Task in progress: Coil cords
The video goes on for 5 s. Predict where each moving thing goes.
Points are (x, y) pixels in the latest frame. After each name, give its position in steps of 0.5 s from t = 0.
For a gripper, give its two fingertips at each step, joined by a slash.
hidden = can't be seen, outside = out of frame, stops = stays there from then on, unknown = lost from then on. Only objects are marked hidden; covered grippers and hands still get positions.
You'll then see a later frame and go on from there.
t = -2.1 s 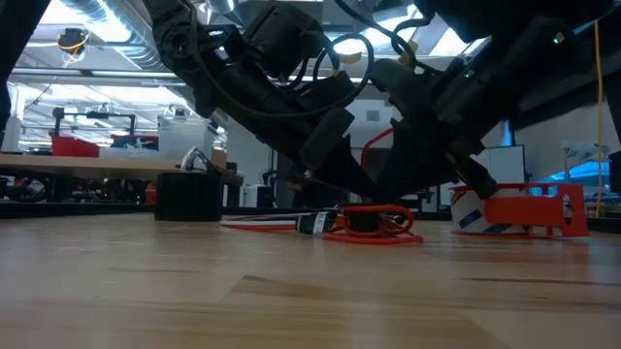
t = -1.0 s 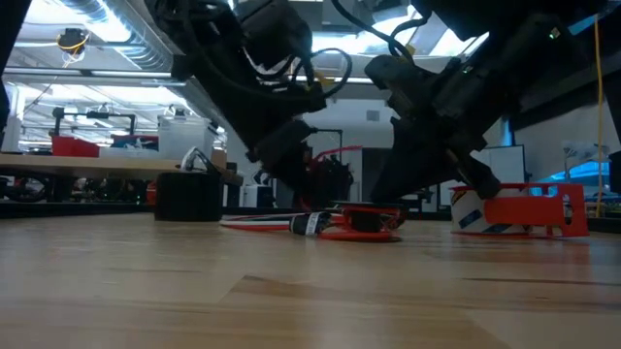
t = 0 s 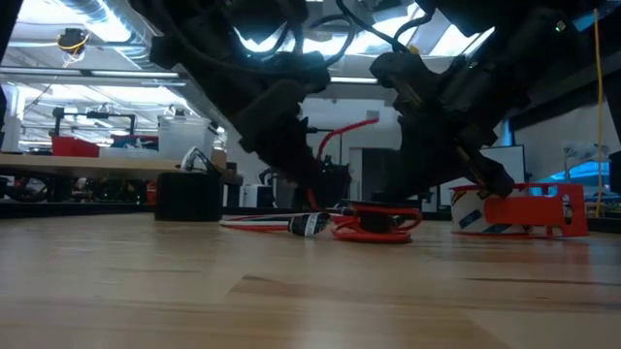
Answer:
red cord: (362, 207) (356, 206) (357, 177) (355, 170) (372, 167) (391, 168) (398, 170) (396, 172) (400, 173) (408, 175) (412, 175)
black spool: (376, 222) (379, 223) (379, 223) (385, 224) (391, 225) (393, 225) (389, 225) (384, 225) (392, 226) (408, 226) (418, 226)
robot's left gripper: (329, 190)/(329, 190) (309, 199)/(309, 199) (332, 164)/(332, 164) (312, 154)/(312, 154) (363, 152)/(363, 152) (422, 122)/(422, 122) (418, 150)/(418, 150) (417, 152)/(417, 152) (411, 161)/(411, 161) (405, 168)/(405, 168) (405, 168)/(405, 168)
robot's right gripper: (400, 228)/(402, 229) (404, 229)/(405, 230) (401, 228)/(403, 229) (401, 228)/(402, 229) (401, 228)/(402, 229) (400, 228)/(401, 229) (399, 228)/(401, 228) (380, 214)/(382, 215) (383, 211)/(394, 223) (391, 199)/(405, 212) (397, 172)/(410, 188)

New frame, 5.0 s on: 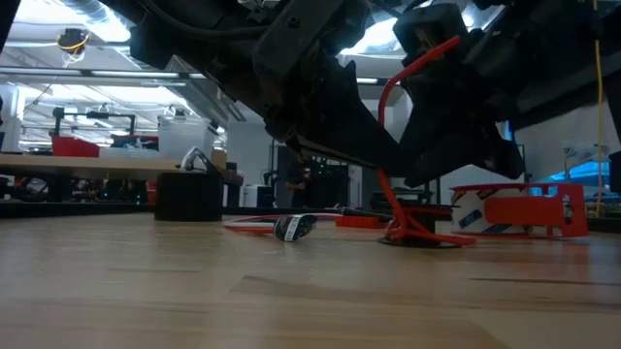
red cord: (412, 175) (412, 176) (413, 176) (415, 177) (416, 180) (416, 180) (415, 180) (416, 181) (423, 185) (428, 186) (430, 186)
black spool: (418, 226) (419, 226) (420, 226) (422, 226) (421, 226) (421, 226) (420, 226) (422, 226) (427, 227) (433, 228) (437, 229)
robot's left gripper: (405, 168)/(405, 168) (406, 168)/(406, 168) (406, 168)/(406, 168) (409, 163)/(409, 163) (412, 160)/(412, 160) (411, 160)/(412, 160) (411, 161)/(413, 160) (411, 162)/(419, 156) (380, 198)/(390, 194) (398, 173)/(405, 172) (407, 172)/(407, 172)
robot's right gripper: (397, 172)/(410, 188) (419, 143)/(430, 161) (413, 92)/(423, 118) (425, 92)/(434, 119) (378, 99)/(390, 119) (369, 109)/(379, 124) (373, 119)/(374, 120) (372, 119)/(374, 121) (379, 119)/(380, 120) (400, 105)/(401, 107) (400, 102)/(400, 104)

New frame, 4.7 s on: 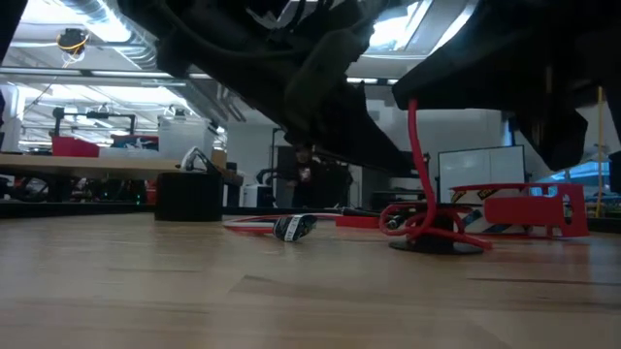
red cord: (430, 186) (431, 186) (436, 188) (481, 223) (476, 232) (451, 226) (435, 224) (424, 223) stops
robot's left gripper: (402, 169)/(406, 169) (416, 184)/(416, 184) (420, 214)/(420, 214) (416, 220)/(416, 220) (416, 222)/(416, 222) (418, 224)/(418, 224) (418, 225)/(418, 225) (419, 226)/(419, 226) (418, 228)/(418, 228) (422, 218)/(422, 218) (426, 212)/(428, 211)
robot's right gripper: (399, 102)/(400, 104) (400, 103)/(401, 105) (403, 102)/(404, 104) (525, 145)/(525, 148) (539, 192)/(539, 193) (472, 189)/(473, 189) (413, 185)/(413, 186) (379, 194)/(380, 195) (369, 206)/(370, 207) stops

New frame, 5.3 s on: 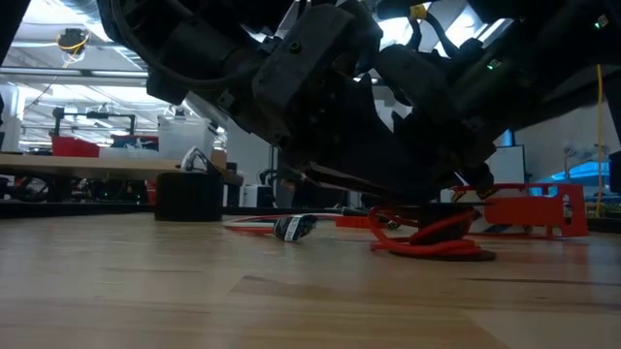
red cord: (423, 225) (410, 224) (399, 225) (390, 226) (383, 226) (379, 227) (378, 227) (371, 228) stops
black spool: (441, 232) (432, 232) (420, 233) (411, 234) (402, 234) (396, 235) (395, 235) (389, 235) (388, 235) (385, 235) (382, 235)
robot's left gripper: (423, 208)/(432, 205) (399, 155)/(403, 149) (320, 224)/(322, 226) (363, 189)/(366, 190) (365, 177)/(368, 179) (372, 147)/(376, 145) (371, 151)/(373, 148) (375, 148)/(377, 145) (374, 149)/(376, 146) (358, 165)/(360, 164) (359, 165)/(360, 163)
robot's right gripper: (367, 205)/(368, 206) (366, 204)/(367, 205) (367, 207)/(368, 207) (364, 208)/(365, 209) (365, 208)/(366, 209) (365, 209)/(366, 209) (364, 208)/(365, 209) (355, 199)/(356, 199) stops

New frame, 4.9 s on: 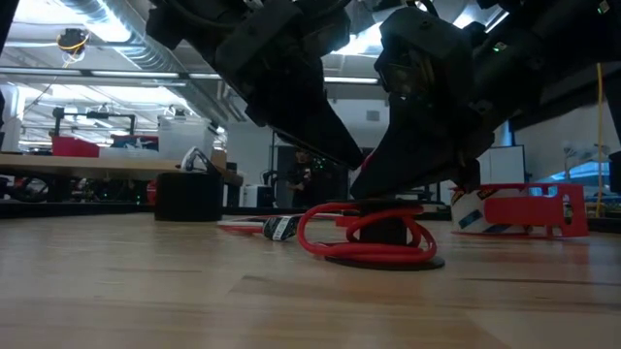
red cord: (368, 228) (360, 227) (360, 227) (359, 227) (357, 226) (349, 225) (339, 225) (329, 224) stops
black spool: (383, 235) (375, 235) (375, 235) (374, 235) (371, 235) (362, 234) (351, 233) (340, 233) stops
robot's left gripper: (359, 165)/(360, 163) (375, 150)/(377, 147) (353, 172)/(354, 169) (374, 151)/(377, 146) (376, 149)/(376, 148) (369, 156)/(369, 156) (366, 159)/(366, 159) (359, 167)/(359, 167) stops
robot's right gripper: (355, 199)/(356, 199) (349, 192)/(350, 193) (350, 193)/(351, 194) (349, 192)/(350, 193) (348, 191)/(350, 193) (348, 191)/(356, 201) (351, 193)/(366, 212) (351, 158)/(362, 173) (360, 135)/(369, 157) (350, 180)/(363, 195) (353, 186)/(367, 199)

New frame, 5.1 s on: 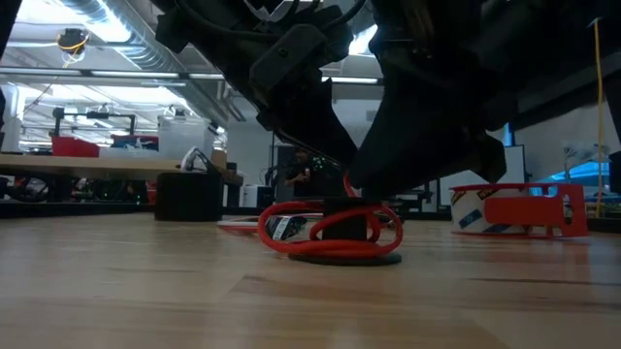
red cord: (333, 223) (333, 223) (333, 222) (331, 224) (327, 228) (325, 220) (341, 219) (344, 229) (350, 231) (359, 229) (354, 226)
black spool: (344, 231) (345, 231) (345, 231) (348, 232) (355, 232) (362, 231) (379, 233) (383, 233) (395, 235) (406, 238) (395, 238)
robot's left gripper: (360, 166)/(360, 166) (360, 166)/(360, 166) (360, 166)/(360, 166) (348, 176)/(348, 176) (294, 207)/(294, 207) (278, 160)/(278, 160) (254, 144)/(253, 144) (261, 186)/(261, 186) (268, 189)/(268, 189) (280, 178)/(280, 178) (294, 161)/(294, 161)
robot's right gripper: (353, 190)/(367, 202) (356, 192)/(357, 193) (355, 191)/(356, 192) (372, 205)/(372, 205) (371, 205)/(372, 205) (374, 208)/(374, 208) (374, 208)/(374, 208) (366, 185)/(366, 186) (420, 163)/(420, 163) (432, 207)/(432, 207) (417, 204)/(417, 204)

